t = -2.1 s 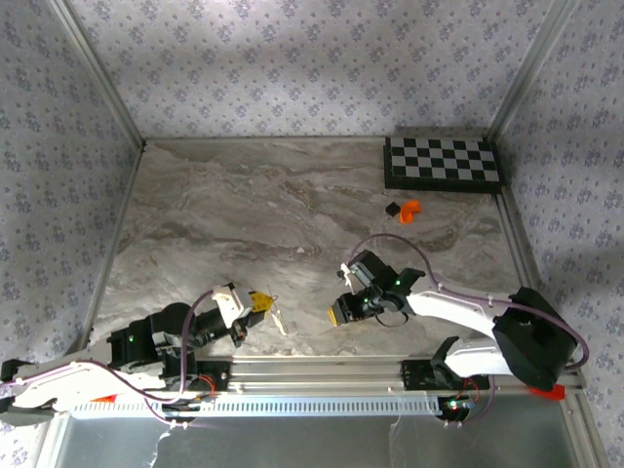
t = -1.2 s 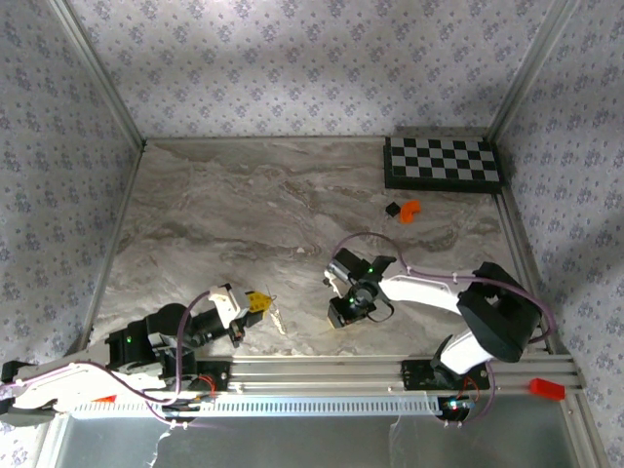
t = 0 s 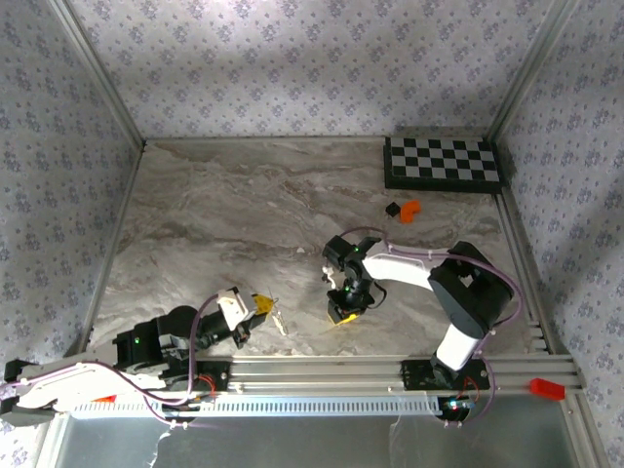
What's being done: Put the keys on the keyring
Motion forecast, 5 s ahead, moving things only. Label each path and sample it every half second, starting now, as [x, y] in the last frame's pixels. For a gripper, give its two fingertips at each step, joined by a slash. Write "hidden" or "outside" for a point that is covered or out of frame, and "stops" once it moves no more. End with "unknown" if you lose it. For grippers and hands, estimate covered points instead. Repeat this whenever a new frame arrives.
robot's right gripper: [337, 323]/[344, 321] [338, 323]/[342, 321] [339, 322]/[341, 322] [340, 318]/[341, 317] [340, 309]/[340, 308] [338, 307]/[340, 306] [332, 303]/[346, 294] [328, 305]/[342, 298] [329, 317]/[339, 310] stops

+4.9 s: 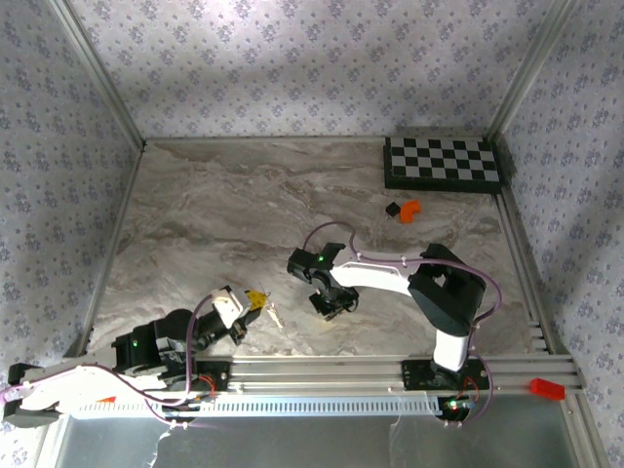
metal keyring with keys: [271, 306] [269, 307] [269, 307] [270, 307] [273, 310] [282, 317] [290, 321] [297, 323] [302, 325] [304, 322] [303, 318]
key with yellow tag: [331, 327] [331, 327] [333, 326] [334, 325] [332, 321] [325, 312] [321, 313] [320, 318] [318, 311] stops
robot's left gripper: [264, 296]/[264, 296] [265, 296]/[265, 296] [265, 297]/[265, 297] [265, 297]/[265, 297] [265, 297]/[265, 297] [269, 299]/[269, 299] [288, 310]/[288, 311] [297, 313]/[297, 313] [302, 310]/[302, 310] [301, 308]/[301, 308] [300, 305]/[300, 305]
robot's right gripper: [332, 315]/[341, 309] [335, 314]/[340, 311] [336, 314]/[342, 310] [340, 312]/[343, 310] [341, 310]/[342, 310] [328, 295]/[328, 295] [317, 315]/[317, 315] [317, 308]/[317, 307] [314, 305]/[314, 305] stops

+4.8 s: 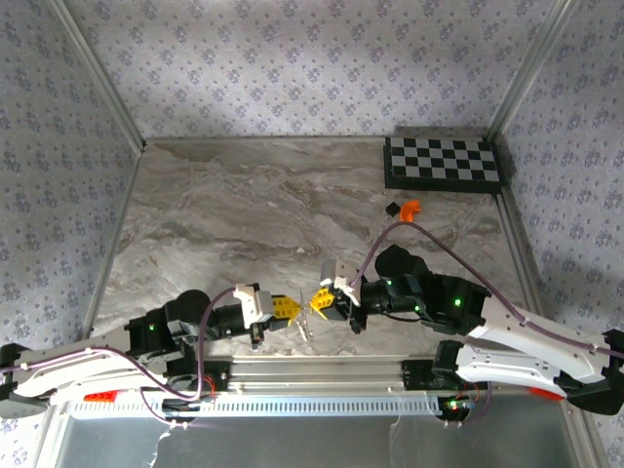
key with yellow tag: [317, 310] [316, 309] [315, 309] [315, 309] [314, 308] [313, 308] [312, 307] [309, 309] [306, 314] stops

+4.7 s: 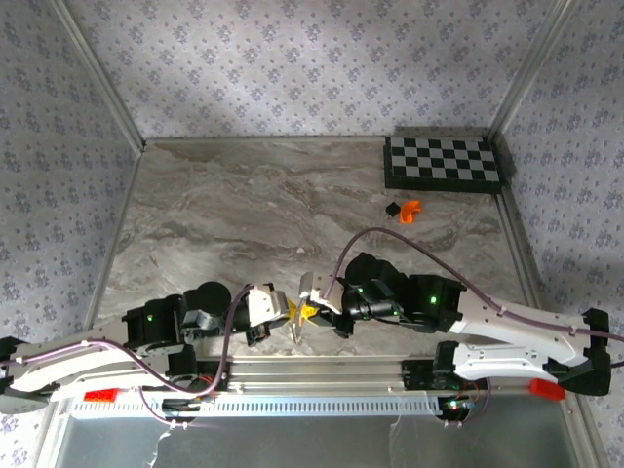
metal keyring with keys: [295, 321] [295, 321] [295, 322] [297, 323] [298, 323] [300, 321] [302, 320] [305, 320] [307, 320] [306, 319] [309, 314]
key with yellow tag: [305, 317] [305, 317] [305, 318] [305, 319] [306, 318] [310, 316] [316, 315] [315, 316] [315, 315] [316, 314] [320, 309]
robot's left gripper: [295, 307]/[295, 307] [294, 307]/[294, 307] [295, 308]/[295, 308] [295, 308]/[295, 308] [299, 304]/[299, 304] [302, 297]/[302, 297] [301, 299]/[302, 299] [305, 299]/[305, 299] [306, 300]/[306, 300] [308, 301]/[308, 301] [298, 288]/[303, 308]
robot's right gripper: [303, 313]/[303, 312] [303, 312]/[303, 312] [303, 312]/[303, 312] [303, 313]/[303, 313] [303, 312]/[303, 311] [308, 318]/[311, 302] [315, 303]/[319, 282] [310, 308]/[311, 294] [309, 310]/[310, 301] [310, 307]/[310, 307] [318, 301]/[318, 300]

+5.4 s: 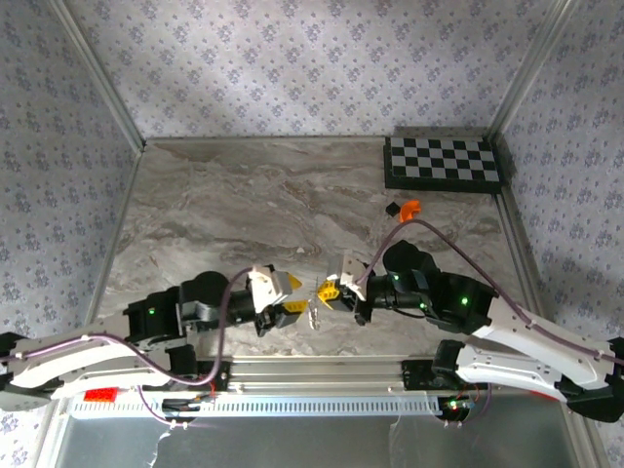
metal keyring with keys: [314, 305] [315, 309] [313, 311] [311, 308] [309, 306] [309, 305] [308, 310] [313, 309] [312, 313] [310, 319] [308, 324]
key with yellow tag: [324, 301] [323, 303] [321, 304] [320, 303] [318, 302] [316, 302] [314, 303] [314, 304] [313, 308] [315, 314] [317, 320]
robot's left gripper: [301, 284]/[307, 301] [308, 290]/[312, 300] [314, 297]/[314, 297] [308, 296]/[308, 296] [305, 293]/[305, 293] [305, 293]/[305, 293] [305, 294]/[305, 294] [307, 294]/[307, 295] [307, 297]/[307, 297] [305, 308]/[305, 308] [306, 311]/[306, 311]
robot's right gripper: [319, 294]/[319, 293] [319, 298]/[319, 298] [318, 299]/[318, 298] [319, 304]/[320, 293] [317, 299]/[318, 289] [315, 294]/[315, 294] [314, 297]/[314, 297] [315, 298]/[315, 298] [325, 305]/[329, 289] [321, 313]/[323, 298] [315, 316]/[316, 304]

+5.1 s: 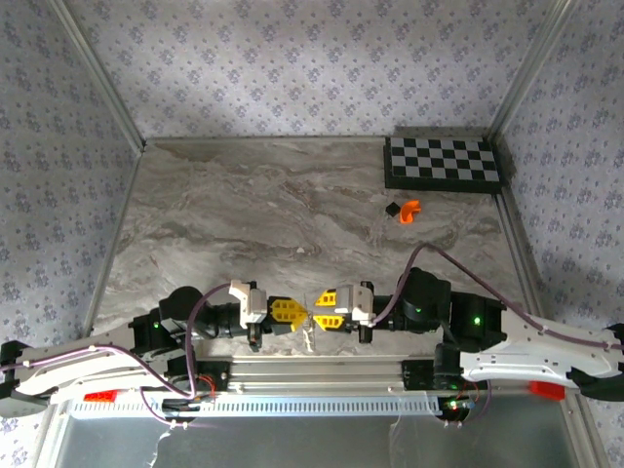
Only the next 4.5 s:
metal keyring with keys: [308, 326] [307, 326] [307, 323] [306, 321] [306, 318] stops
key with yellow tag: [317, 321] [316, 320] [315, 317] [315, 316] [315, 313] [314, 307] [318, 310] stops
robot's left gripper: [306, 311]/[306, 311] [307, 310]/[307, 310] [306, 308]/[306, 308] [307, 306]/[307, 307] [300, 300]/[302, 311] [298, 290]/[302, 303] [302, 293]/[305, 304] [306, 296]/[308, 302] [309, 300]/[309, 301] [306, 302]/[306, 302]
robot's right gripper: [315, 316]/[315, 305] [312, 315]/[312, 308] [311, 311]/[311, 310] [310, 308]/[310, 308] [315, 309]/[315, 309] [316, 301]/[316, 300] [317, 305]/[317, 304] [315, 305]/[315, 305] [316, 303]/[316, 303] [317, 308]/[319, 291]

